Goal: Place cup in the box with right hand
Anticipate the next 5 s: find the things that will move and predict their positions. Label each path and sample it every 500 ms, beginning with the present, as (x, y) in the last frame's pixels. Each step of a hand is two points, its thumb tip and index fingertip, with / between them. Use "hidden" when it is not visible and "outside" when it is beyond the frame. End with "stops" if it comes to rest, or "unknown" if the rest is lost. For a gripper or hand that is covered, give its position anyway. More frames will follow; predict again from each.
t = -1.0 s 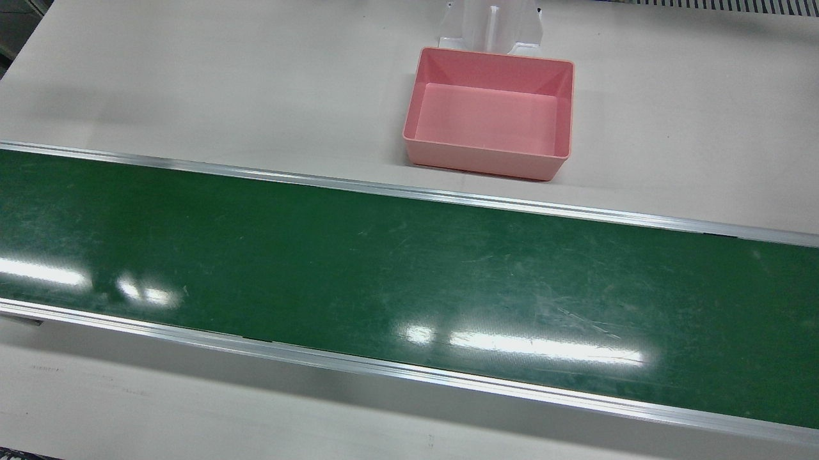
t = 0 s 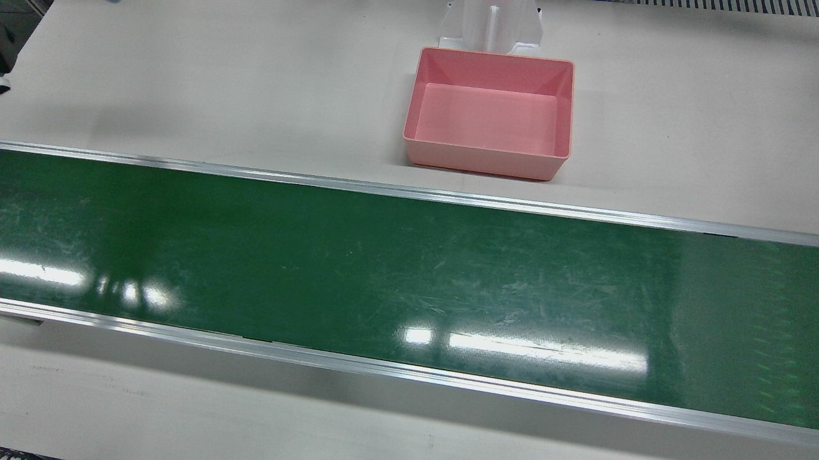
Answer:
light blue plastic cup: hidden hidden (759, 327) (669, 313) (578, 298) (488, 285) (398, 272) (317, 261) (235, 250) (154, 240) (108, 223)
five-fingered robot hand: outside outside (137, 173)/(64, 297) (143, 168)/(75, 290) (148, 164)/(86, 284) (148, 171)/(81, 284) (148, 177)/(77, 284) (156, 180)/(86, 285) (164, 183)/(96, 287) (172, 185)/(106, 289) (146, 200)/(103, 266)

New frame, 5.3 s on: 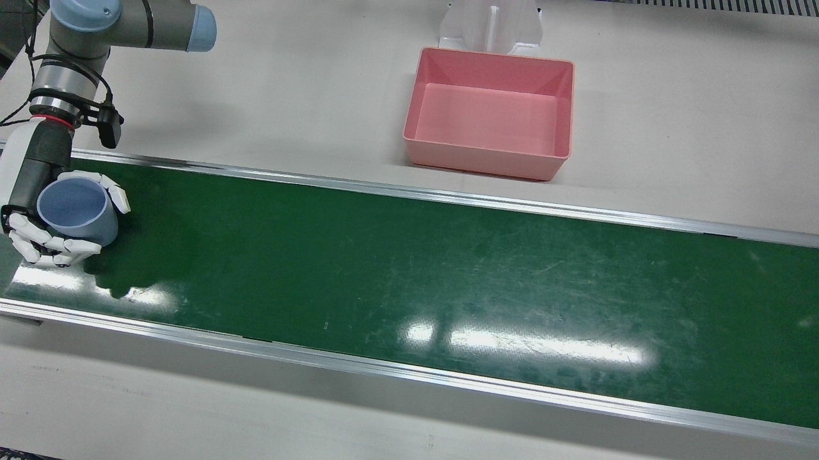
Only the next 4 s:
light blue plastic cup: (78, 211) (59, 157) (242, 106) (426, 55) (448, 74) (466, 94) (471, 105) (460, 101) (449, 98)
five-fingered robot hand: (127, 211)/(100, 249) (111, 167)/(81, 195) (270, 105)/(271, 139) (429, 42)/(460, 83) (451, 26)/(485, 79) (469, 10)/(505, 76) (411, 24)/(432, 103) (245, 78)/(230, 172) (80, 133)/(28, 241)

